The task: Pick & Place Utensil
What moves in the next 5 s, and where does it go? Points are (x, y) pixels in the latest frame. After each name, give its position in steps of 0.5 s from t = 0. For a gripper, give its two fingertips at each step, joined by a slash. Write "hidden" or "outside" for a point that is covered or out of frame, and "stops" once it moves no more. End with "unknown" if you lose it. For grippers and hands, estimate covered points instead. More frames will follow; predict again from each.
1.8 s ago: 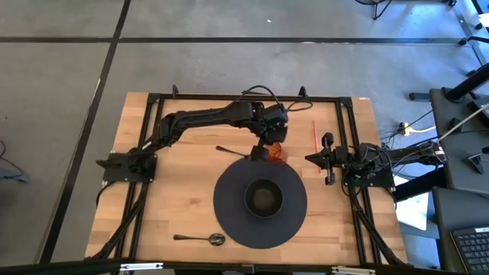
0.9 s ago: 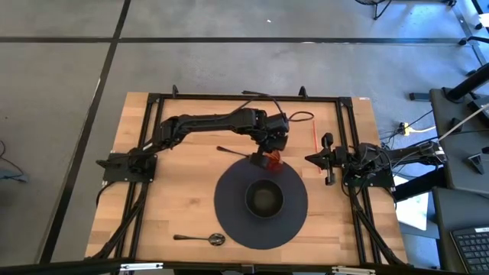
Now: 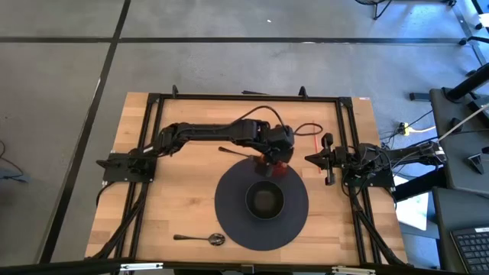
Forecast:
robot's left gripper: (282, 154)/(280, 158) (287, 151)/(286, 155) (279, 147)/(278, 151) (236, 152)/(236, 152) (207, 141)/(207, 141) (197, 147)/(197, 147) stops

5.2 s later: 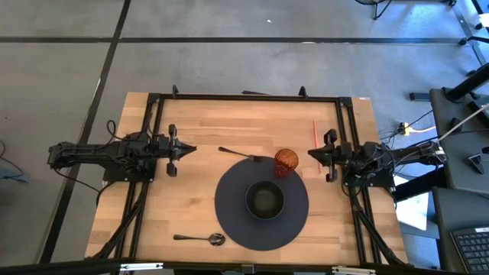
red straw: (316, 147) (316, 147) (316, 147) (316, 147) (316, 147) (316, 147) (319, 146) (315, 139) (309, 128) (302, 116) (290, 140)
robot's right gripper: (308, 153)/(308, 152) (313, 132)/(313, 132) (321, 135)/(323, 133) (312, 136)/(316, 134) (313, 136)/(317, 134) (311, 135)/(316, 134) (313, 139)/(314, 139) (312, 136)/(312, 136) (299, 112)/(299, 112) (300, 107)/(300, 107) (291, 126)/(291, 126)

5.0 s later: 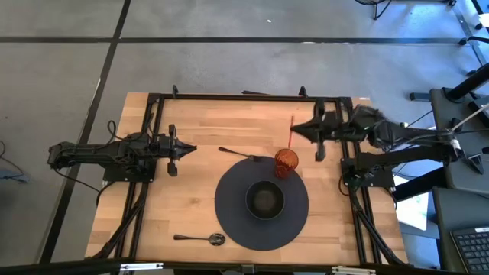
red straw: (290, 140) (282, 157) (282, 160) (284, 160) (291, 160) (293, 159) (295, 160) stops
robot's right gripper: (291, 126)/(291, 126) (283, 147)/(283, 147) (283, 154)/(283, 154) (285, 157)/(285, 157) (285, 160)/(285, 152) (284, 158)/(284, 148) (286, 145)/(287, 134) (264, 142)/(266, 135) (236, 155)/(236, 155) (232, 161)/(232, 161) (225, 154)/(225, 150)

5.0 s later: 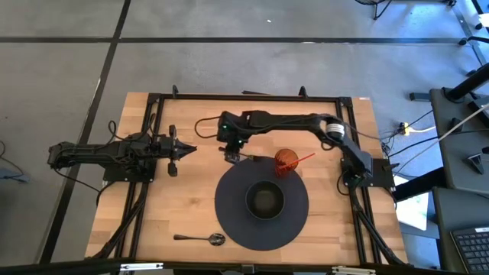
dark metal fork: (241, 154) (241, 154) (241, 154) (241, 154) (241, 154) (240, 154) (236, 153) (221, 158) (219, 163) (233, 180) (251, 176)
robot's right gripper: (225, 154)/(225, 150) (230, 155)/(234, 145) (233, 151)/(237, 142) (233, 154)/(237, 145) (235, 158)/(237, 147) (236, 155)/(237, 151) (230, 153)/(230, 153) (218, 160)/(218, 160) (217, 165)/(217, 165) (233, 176)/(233, 175) (245, 194)/(245, 194)

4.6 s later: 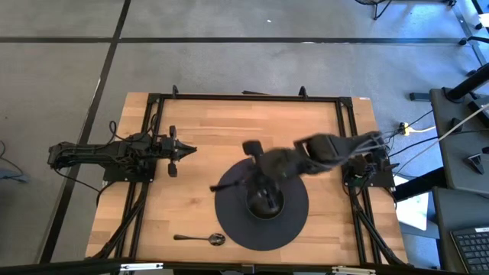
dark metal fork: (236, 183) (254, 175) (272, 175) (289, 189) (266, 200) (258, 198) (250, 199) (238, 203) (227, 208) (215, 209) (214, 208)
robot's right gripper: (238, 183)/(238, 182) (245, 192)/(245, 192) (278, 159)/(278, 158) (278, 188)/(278, 187) (255, 199)/(255, 198) (249, 195)/(249, 195) (249, 196)/(249, 195) (249, 199)/(250, 192) (249, 195)/(250, 190) (255, 190)/(255, 190) (249, 195)/(249, 194)

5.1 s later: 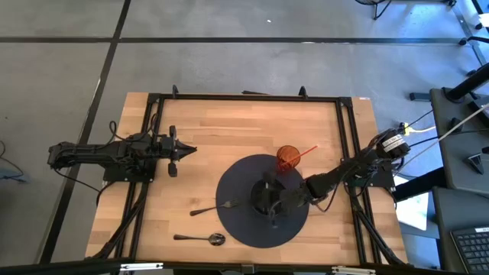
robot's left gripper: (197, 149)/(197, 150) (197, 150)/(197, 151) (197, 151)/(197, 151) (197, 151)/(197, 151) (197, 151)/(197, 151) (197, 148)/(197, 149) (201, 163)/(201, 163) (204, 193)/(204, 193) (214, 199)/(215, 205) (213, 203)/(215, 214) (213, 204)/(214, 212)
robot's right gripper: (246, 201)/(246, 200) (301, 179)/(301, 179) (326, 174)/(326, 174) (324, 181)/(324, 180) stops

